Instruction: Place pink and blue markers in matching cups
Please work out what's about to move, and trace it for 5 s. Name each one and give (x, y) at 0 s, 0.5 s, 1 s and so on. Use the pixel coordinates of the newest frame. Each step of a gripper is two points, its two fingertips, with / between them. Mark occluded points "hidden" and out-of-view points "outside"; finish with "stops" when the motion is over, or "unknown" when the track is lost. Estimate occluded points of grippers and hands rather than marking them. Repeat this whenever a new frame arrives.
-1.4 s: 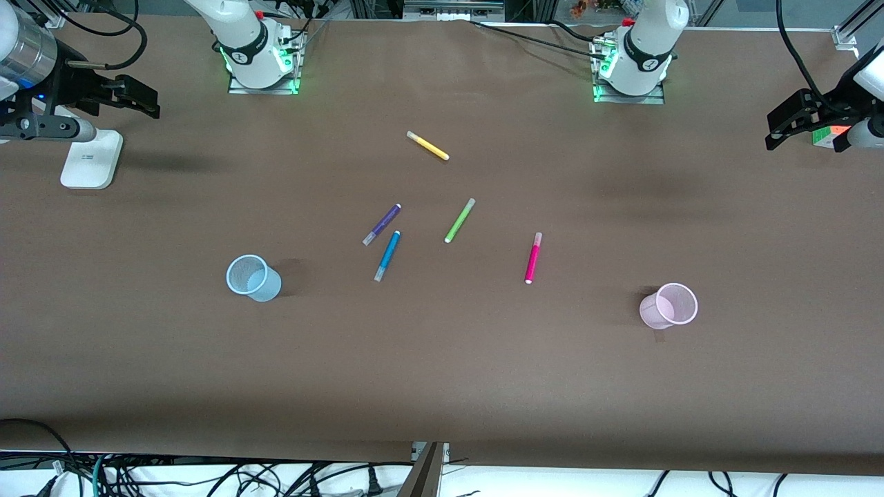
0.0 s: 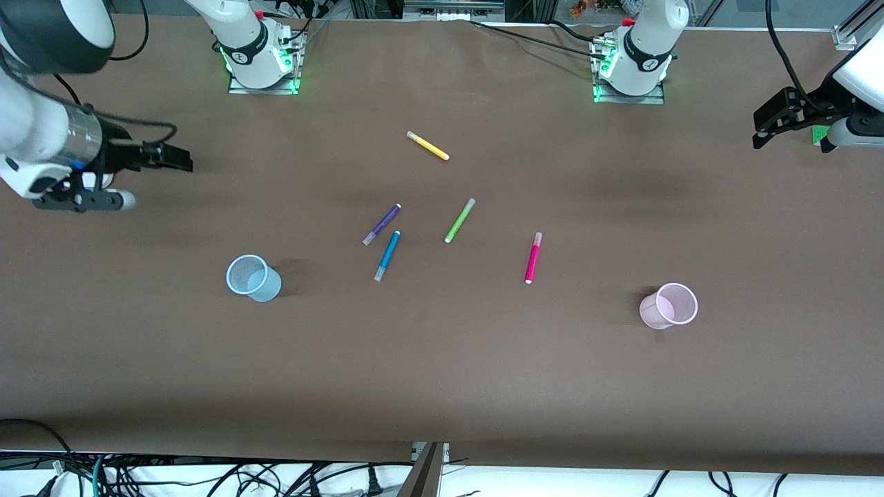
blue marker: (388, 255) (388, 255) (388, 255) (388, 255) (388, 255) (388, 255) (388, 255) (391, 258) (361, 258) (313, 256) (261, 265)
pink marker: (533, 258) (533, 258) (533, 258) (533, 258) (533, 258) (533, 258) (533, 258) (533, 258) (545, 256) (599, 260) (680, 280)
robot's left gripper: (757, 144)/(819, 147) (752, 146)/(814, 150) (740, 155)/(800, 160) (641, 199)/(688, 211) (555, 239)/(593, 254) (527, 237)/(561, 250) (522, 237)/(555, 249) (524, 239)/(542, 247) (546, 238)/(552, 241) (606, 238)/(612, 243) (708, 262)/(713, 269)
robot's right gripper: (139, 166)/(188, 167) (185, 199)/(228, 206) (268, 223)/(307, 235) (320, 241)/(356, 254) (354, 245)/(388, 256) (363, 252)/(395, 263) (373, 256)/(400, 265) (386, 263)/(392, 265) (358, 265)/(364, 268) (306, 262)/(312, 265) (258, 270)/(263, 275)

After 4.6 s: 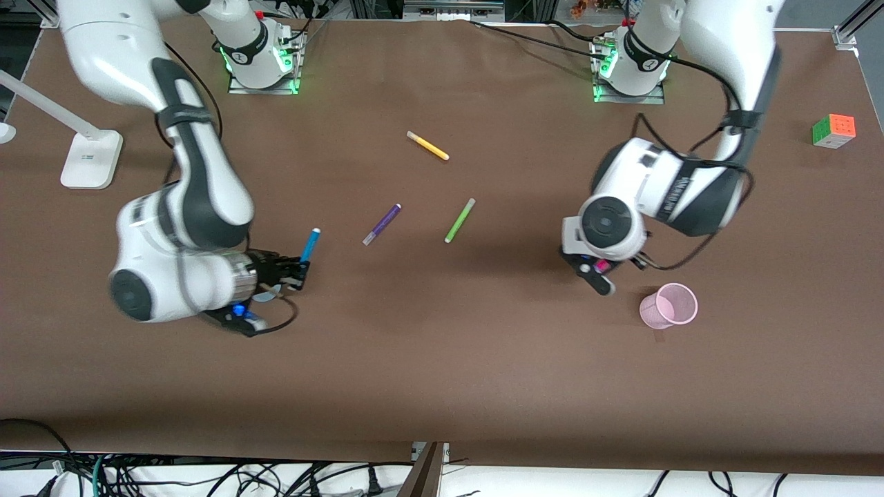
blue marker: (305, 255) (258, 266) (239, 270) (245, 262) (251, 267) stops
pink marker: (608, 261) (683, 282) (698, 296) (680, 305) stops
robot's left gripper: (620, 242)/(626, 248) (717, 265)/(722, 272) (710, 285)/(713, 293) (705, 274)/(717, 306) (680, 246)/(706, 281) (684, 211)/(714, 239) (729, 166)/(769, 192) (758, 194)/(816, 199) (761, 183)/(819, 187) stops
robot's right gripper: (299, 263)/(306, 266) (255, 271)/(259, 276) (239, 273)/(241, 278) (249, 262)/(250, 268) (253, 259)/(255, 269) (236, 253)/(243, 277) (176, 242)/(193, 263) (108, 182)/(150, 192) (79, 126)/(132, 136) (104, 136)/(154, 143) (100, 138)/(152, 144)

